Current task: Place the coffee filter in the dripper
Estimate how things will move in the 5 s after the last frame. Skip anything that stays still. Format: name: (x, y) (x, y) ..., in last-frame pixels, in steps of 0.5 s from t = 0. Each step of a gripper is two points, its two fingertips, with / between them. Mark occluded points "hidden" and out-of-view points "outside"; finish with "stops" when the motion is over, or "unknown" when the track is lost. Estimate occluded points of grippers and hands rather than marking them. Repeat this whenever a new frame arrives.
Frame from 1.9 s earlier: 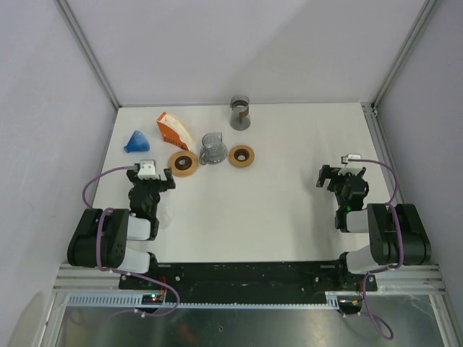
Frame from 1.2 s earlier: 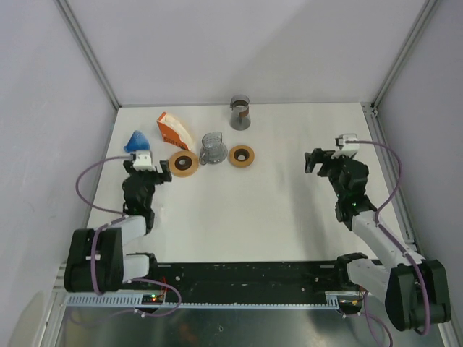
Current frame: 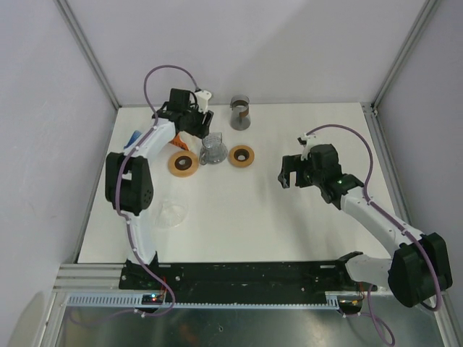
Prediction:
glass pitcher with handle: (213, 149) (213, 149) (215, 161) (235, 191) (237, 202) stops
clear glass dripper cone: (171, 213) (171, 213) (165, 216) (156, 217) (154, 216) (160, 215) (166, 214) (170, 213) (169, 214) (161, 216) (152, 216)
robot's left gripper: (196, 127)/(208, 133) (204, 138)/(209, 140) (205, 150)/(205, 150) (235, 184)/(235, 184) (239, 190)/(239, 190) (239, 182)/(243, 194) (217, 144)/(229, 158) (167, 153)/(183, 159) stops
robot's right gripper: (279, 177)/(301, 173) (280, 178)/(302, 174) (281, 179)/(304, 174) (283, 180)/(306, 175) (288, 181)/(311, 177) (288, 180)/(311, 176) (279, 166)/(302, 164) (256, 151)/(277, 149) (240, 153)/(257, 148) (247, 156)/(251, 154) (247, 146)/(254, 143)

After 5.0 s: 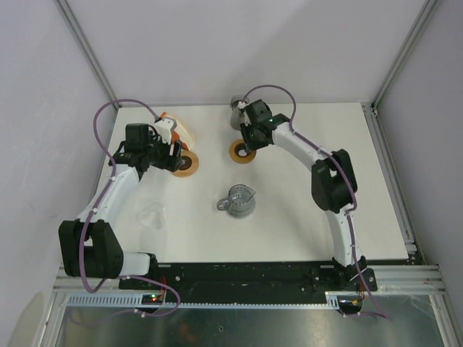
wooden ring holder: (242, 151) (237, 164) (237, 180) (237, 191) (237, 192) (238, 191) stops
clear glass dripper cone: (152, 216) (150, 215) (159, 215) (168, 215) (171, 213) (171, 213) (167, 215) (160, 217) (153, 216) (152, 215) (159, 214)
robot's left gripper: (165, 156)/(181, 162) (165, 155)/(181, 162) (165, 156)/(181, 162) (165, 157)/(181, 164) (165, 157)/(181, 164) (165, 157)/(181, 164) (165, 157)/(181, 164) (165, 157)/(181, 164) (165, 157)/(181, 164) (149, 179)/(164, 192) (150, 203)/(161, 225)
robot's right gripper: (248, 150)/(254, 148) (242, 160)/(248, 156) (243, 183)/(249, 178) (241, 187)/(246, 182) (240, 188)/(247, 181) (241, 187)/(247, 181) (242, 187)/(248, 181) (244, 187)/(249, 181) (242, 191)/(251, 181) (242, 185)/(254, 172) (246, 188)/(264, 170)

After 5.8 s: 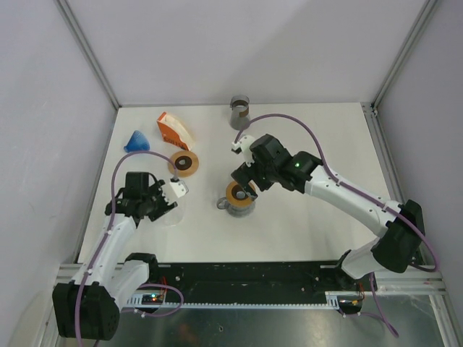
clear glass dripper cone: (169, 212) (177, 185) (186, 165) (195, 167) (218, 164) (240, 176) (240, 182) (239, 181) (238, 178) (237, 179) (236, 183)
robot's left gripper: (156, 199)/(162, 209) (163, 189)/(163, 189) (178, 167)/(178, 167) (184, 170)/(184, 170) (171, 156)/(190, 163) (172, 153)/(190, 160) (175, 156)/(193, 163) (180, 159)/(197, 167) (182, 160)/(199, 168) (192, 165)/(208, 174) (212, 175)/(225, 180)
robot's right gripper: (246, 191)/(264, 172) (232, 190)/(251, 171) (202, 166)/(221, 155) (204, 160)/(205, 159) (225, 151)/(226, 151) (245, 172)/(246, 172) (246, 181)/(246, 180) (243, 178)/(243, 178) (242, 175)/(242, 175) (241, 177)/(242, 177) (240, 181)/(241, 180)

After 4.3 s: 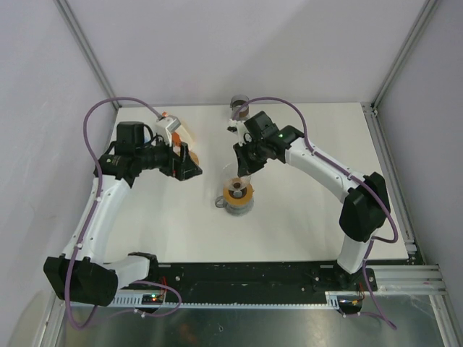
glass pitcher with handle: (237, 199) (237, 199) (234, 197) (234, 196) (235, 196) (235, 196) (236, 196) (236, 194) (236, 191) stops
wooden ring holder: (238, 192) (238, 192) (235, 190) (234, 189) (235, 189) (236, 189) (236, 189) (237, 187) (237, 184) (236, 181) (235, 180)
robot's left gripper: (185, 162)/(202, 170) (208, 174)/(222, 181) (220, 177)/(227, 180) (225, 178)/(225, 178) (225, 179)/(225, 179) (225, 179)/(225, 179) (226, 179)/(226, 179) (229, 176)/(229, 176) (228, 175)/(228, 175) (228, 171)/(228, 171) (229, 168)/(229, 168)

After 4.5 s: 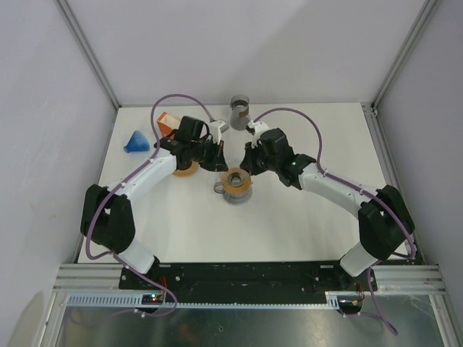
robot's left gripper: (228, 171)/(228, 171) (229, 168)/(229, 168) (228, 169)/(228, 169) (229, 170)/(229, 170) (229, 168)/(229, 169) (226, 171)/(232, 175) (206, 147)/(216, 151) (196, 143)/(207, 145) (173, 136)/(187, 136) (159, 128)/(175, 124) (162, 129)/(168, 127)
robot's right gripper: (242, 169)/(242, 169) (242, 170)/(242, 170) (242, 169)/(242, 169) (242, 169)/(242, 169) (242, 169)/(242, 169) (243, 171)/(243, 171) (244, 180)/(250, 177) (237, 175)/(248, 170) (244, 168)/(258, 162) (260, 169)/(274, 163) (261, 170)/(275, 165)

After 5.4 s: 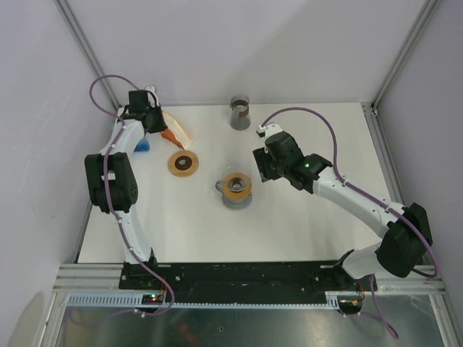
robot's left gripper: (164, 128)/(165, 127) (164, 129)/(164, 129) (163, 133)/(167, 133) (162, 132)/(177, 130) (163, 130)/(173, 128) (168, 131)/(168, 131) (164, 132)/(168, 132) (159, 127)/(167, 127) (164, 113)/(169, 113) (172, 116)/(178, 116) (171, 115)/(173, 115)
robot's right gripper: (261, 171)/(275, 165) (261, 171)/(275, 165) (259, 172)/(273, 166) (257, 175)/(270, 169) (255, 177)/(268, 170) (254, 178)/(267, 171) (253, 179)/(267, 171) (253, 179)/(266, 172) (252, 181)/(266, 173) (253, 174)/(267, 167) (254, 172)/(268, 165)

